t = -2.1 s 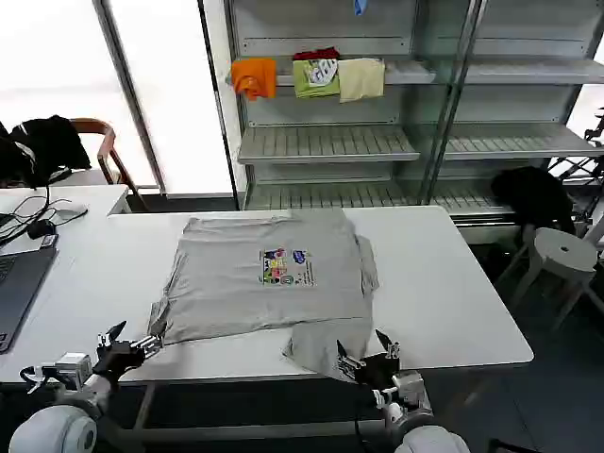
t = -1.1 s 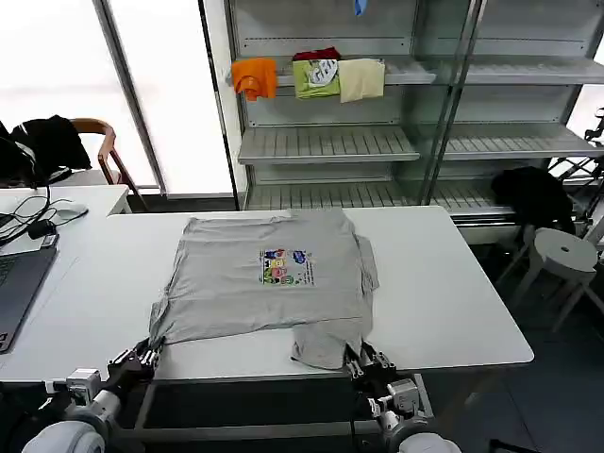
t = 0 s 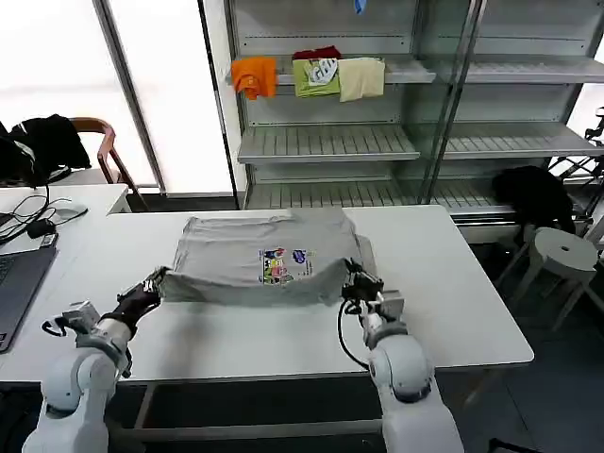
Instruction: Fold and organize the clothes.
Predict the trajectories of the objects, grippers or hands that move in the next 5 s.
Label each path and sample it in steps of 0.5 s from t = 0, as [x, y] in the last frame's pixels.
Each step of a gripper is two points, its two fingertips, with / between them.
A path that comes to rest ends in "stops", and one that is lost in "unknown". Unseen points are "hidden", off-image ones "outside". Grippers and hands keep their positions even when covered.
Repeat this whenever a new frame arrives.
gray printed T-shirt: [272, 260] [272, 258] [272, 255] [272, 254] [272, 254] [272, 254] [272, 256] [270, 269] [267, 290] [265, 303] [264, 305]
robot's left gripper: [161, 267]/[162, 267] [158, 254]/[180, 248] [153, 253]/[180, 247] [149, 264]/[178, 261] [152, 275]/[181, 273] [171, 282]/[171, 282] [170, 284]/[170, 284] [157, 289]/[157, 289] [144, 325]/[144, 325] [126, 348]/[160, 345] [103, 314]/[139, 310]
robot's right gripper: [344, 248]/[344, 248] [330, 240]/[358, 235] [340, 234]/[367, 230] [342, 252]/[371, 248] [362, 268]/[368, 267] [365, 273]/[365, 273] [365, 277]/[365, 277] [370, 288]/[370, 288] [372, 318]/[372, 318] [358, 336]/[391, 329] [361, 291]/[396, 286]

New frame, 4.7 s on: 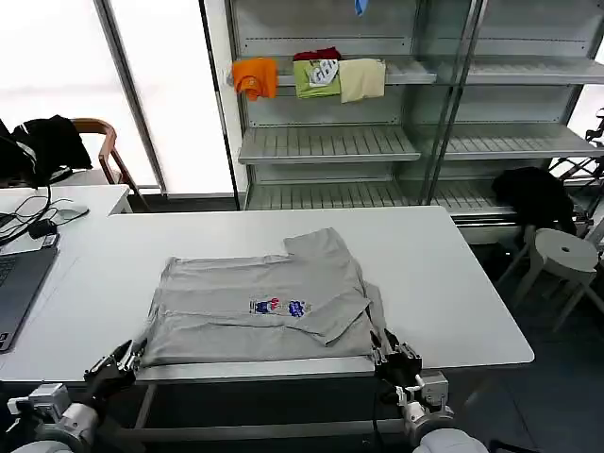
gray printed T-shirt: [264, 305] [264, 305] [264, 305] [264, 304] [264, 302] [263, 301] [260, 300] [257, 301] [256, 305] [256, 311] [255, 317]
robot's left gripper: [120, 343]/[155, 339] [110, 287]/[144, 284] [147, 249]/[176, 249] [162, 254]/[189, 255] [165, 257]/[182, 258] [173, 262]/[174, 262] [172, 259]/[172, 259] [167, 248]/[167, 248] [160, 256]/[160, 256] [163, 275]/[163, 275] [163, 281]/[163, 281]
robot's right gripper: [363, 327]/[397, 321] [346, 262]/[379, 257] [323, 234]/[349, 228] [317, 238]/[341, 233] [322, 240]/[333, 238] [327, 243]/[327, 243] [324, 237]/[324, 237] [317, 233]/[317, 233] [322, 240]/[322, 240] [333, 262]/[333, 262] [336, 281]/[336, 281]

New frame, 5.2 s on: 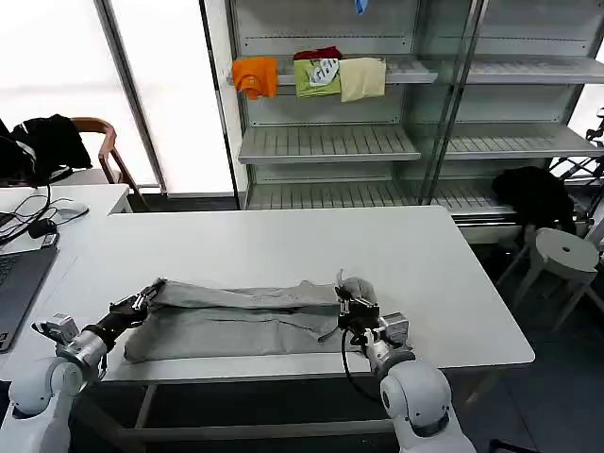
gray printed T-shirt: [255, 320] [255, 321] [255, 322] [255, 322] [255, 322] [256, 322] [231, 319] [201, 315] [170, 311] [135, 304] [158, 309]
robot's left gripper: [160, 282]/[160, 282] [158, 286]/[158, 286] [149, 292]/[175, 296] [142, 294]/[170, 299] [119, 304]/[151, 305] [129, 316]/[158, 314] [152, 319]/[152, 319] [156, 318]/[157, 318] [100, 293]/[100, 293] [14, 249]/[15, 249] [134, 267]/[135, 267]
robot's right gripper: [337, 285]/[337, 285] [335, 295]/[335, 295] [332, 307]/[362, 297] [353, 307]/[384, 297] [380, 268]/[414, 264] [386, 246]/[421, 245] [393, 242]/[428, 241] [397, 241]/[432, 240] [397, 246]/[432, 245] [392, 255]/[426, 254] [399, 262]/[433, 261]

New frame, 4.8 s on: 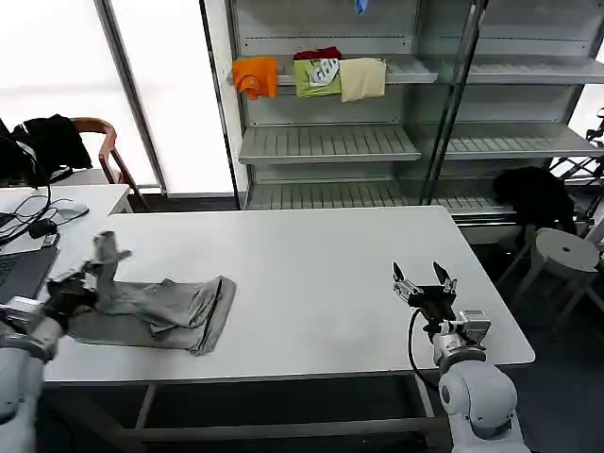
gray printed T-shirt: [151, 308] [168, 310] [167, 312] [167, 313] [167, 313] [168, 313] [170, 313] [172, 313] [162, 310] [123, 297] [70, 279]
robot's left gripper: [80, 253]/[81, 253] [187, 282]/[188, 282] [206, 291]/[236, 301] [205, 299]/[236, 309] [121, 276]/[156, 277] [85, 296]/[119, 292] [95, 306]/[127, 302] [121, 310]/[121, 310] [127, 309]/[127, 309] [62, 277]/[62, 277] outside
robot's right gripper: [396, 259]/[430, 258] [401, 264]/[435, 264] [395, 266]/[429, 265] [396, 268]/[430, 267] [391, 268]/[424, 267] [390, 270]/[424, 268] [390, 270]/[424, 269] [390, 270]/[424, 268] [393, 270]/[427, 268] [390, 268]/[424, 266] [386, 273]/[419, 271]

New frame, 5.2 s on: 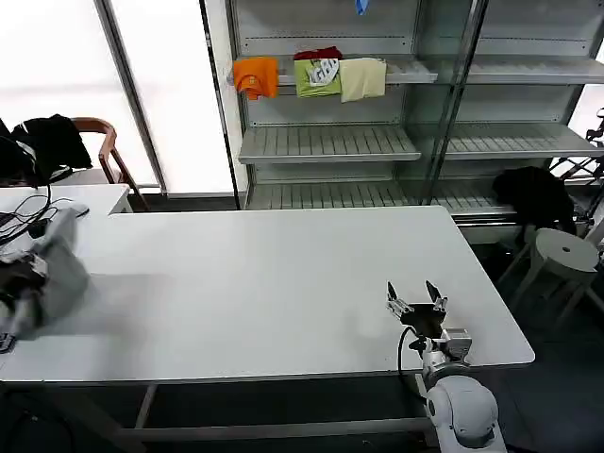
gray printed T-shirt: [49, 272] [130, 285] [199, 288] [237, 289] [243, 290] [243, 290] [256, 288] [278, 285] [293, 286] [307, 287] [315, 288]
robot's left gripper: [16, 220]/[17, 220] [159, 279]/[159, 279] [232, 275]/[233, 275] [273, 273]/[303, 280] [255, 252]/[289, 259] [205, 258]/[239, 261] [195, 262]/[228, 265] [196, 266]/[230, 268] [198, 270]/[232, 273] [190, 279]/[223, 281] [183, 282]/[215, 282]
robot's right gripper: [389, 277]/[421, 276] [399, 280]/[431, 279] [391, 278]/[423, 277] [361, 278]/[392, 276] [301, 273]/[328, 274] [291, 288]/[291, 288] [295, 284]/[295, 284] [323, 266]/[323, 266] [361, 274]/[388, 278] [398, 284]/[430, 281] [412, 283]/[446, 277]

